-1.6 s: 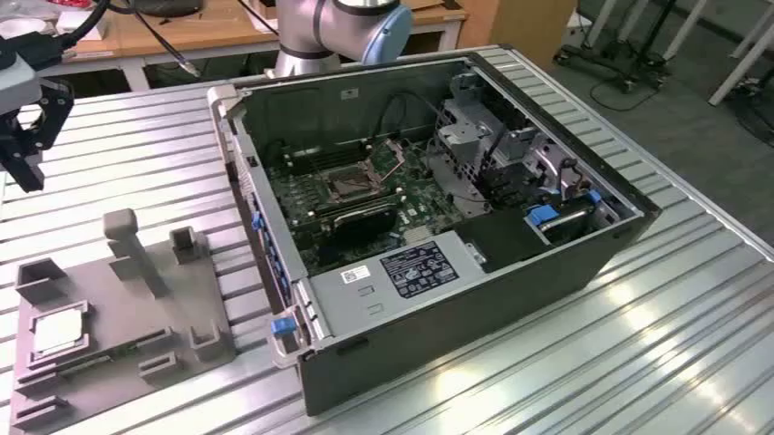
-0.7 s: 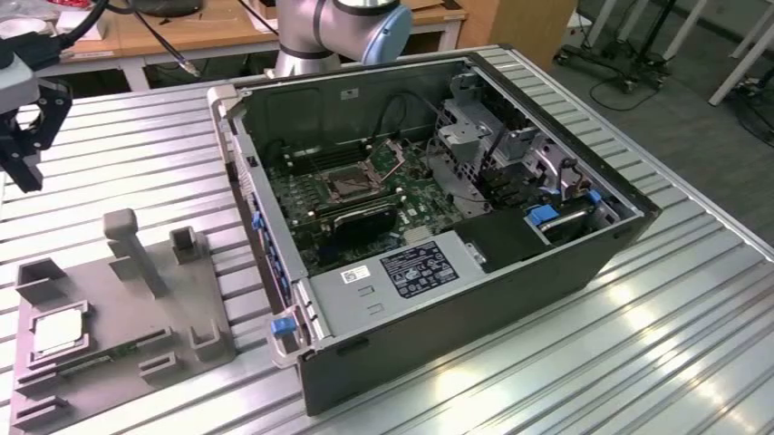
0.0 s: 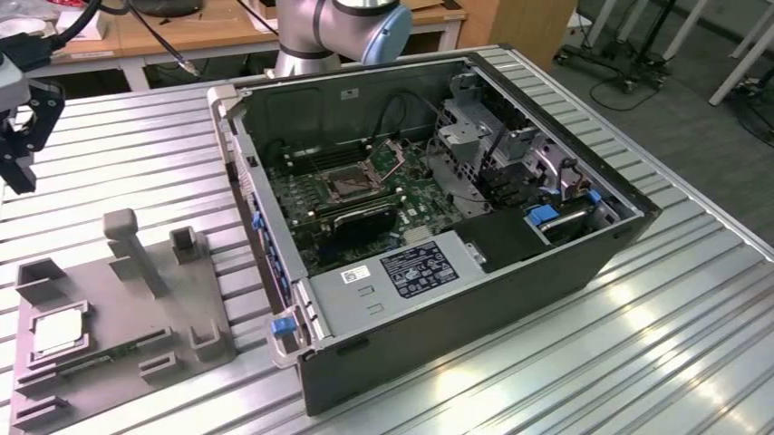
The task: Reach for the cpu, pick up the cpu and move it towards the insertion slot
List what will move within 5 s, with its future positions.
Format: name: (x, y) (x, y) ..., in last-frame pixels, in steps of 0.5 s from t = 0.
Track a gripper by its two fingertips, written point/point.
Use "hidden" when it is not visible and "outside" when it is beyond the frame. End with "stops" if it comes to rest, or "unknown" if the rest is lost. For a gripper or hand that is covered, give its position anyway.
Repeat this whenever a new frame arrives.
gripper: (32, 186)/(31, 186) (30, 186)/(29, 186) (30, 186)/(29, 187) (28, 187)/(28, 187) (23, 188)/(23, 188) (16, 189)/(16, 189) (9, 191)/(8, 191) (1, 192)/(0, 193) stops

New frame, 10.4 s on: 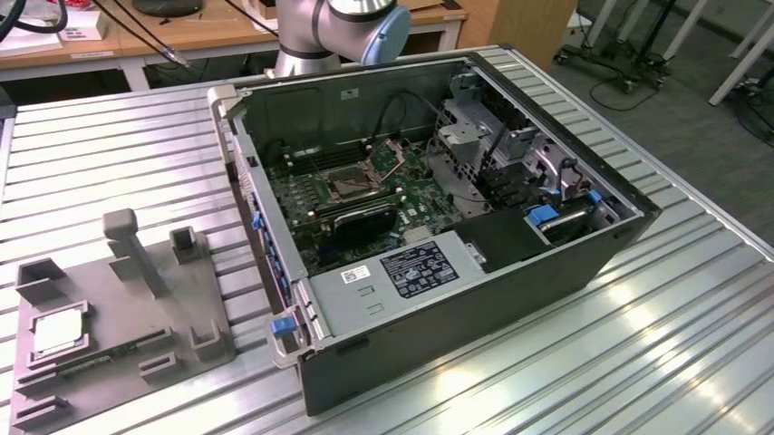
gripper: outside outside outside outside outside outside outside (4, 219)/outside (7, 226)/outside (10, 233)/outside (13, 237)/outside

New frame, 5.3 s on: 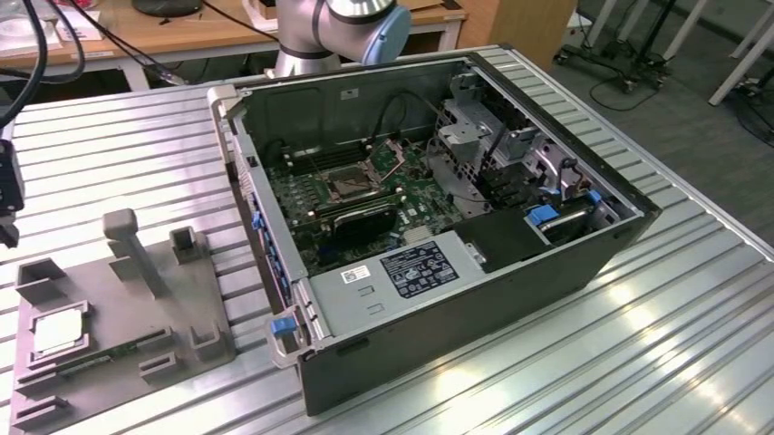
gripper: (16, 240)/outside (21, 246)/outside (23, 247)/outside (23, 248)/outside (23, 248)/outside (27, 246)/outside (27, 246)/outside (27, 246)/outside (29, 248)/outside (32, 251)/outside (36, 256)/outside

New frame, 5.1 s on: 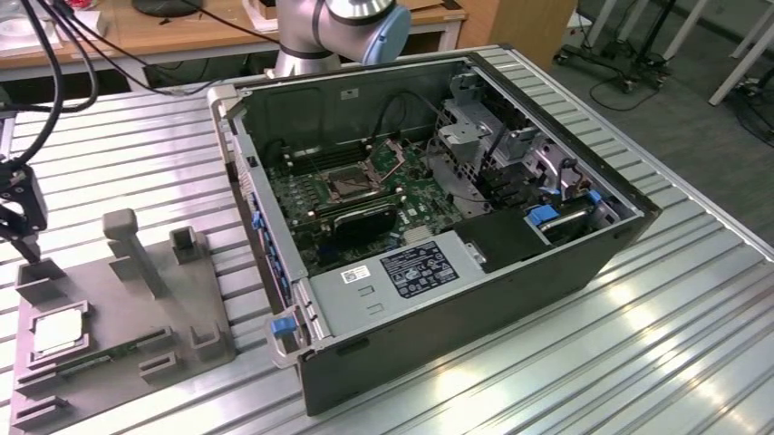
gripper: (37, 257)/outside (41, 263)/outside (45, 271)/outside (48, 278)/outside (49, 279)/outside (49, 280)/outside (50, 281)/outside (53, 284)/outside (56, 287)/outside (60, 294)/outside (64, 301)/(0, 321)

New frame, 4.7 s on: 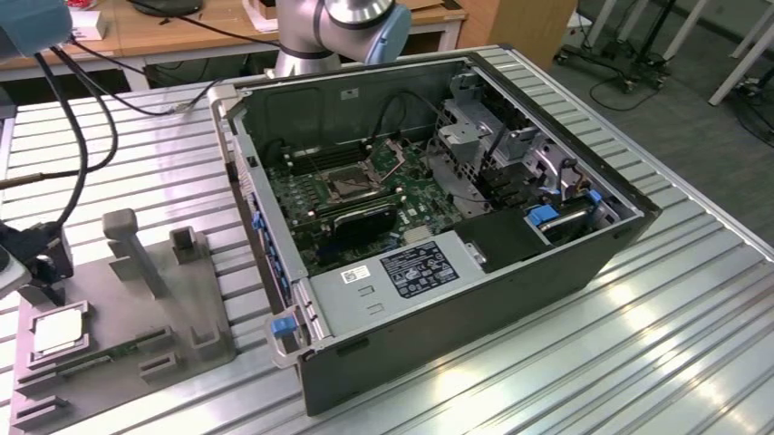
gripper: (61, 297)/outside (66, 302)/(3, 322) (71, 304)/(8, 324) (71, 305)/(8, 325) (72, 305)/(9, 325) (74, 307)/(12, 327) (78, 311)/(16, 331) (82, 314)/(21, 333) (87, 315)/(21, 336) (93, 316)/(21, 340) (96, 318)/(25, 341)

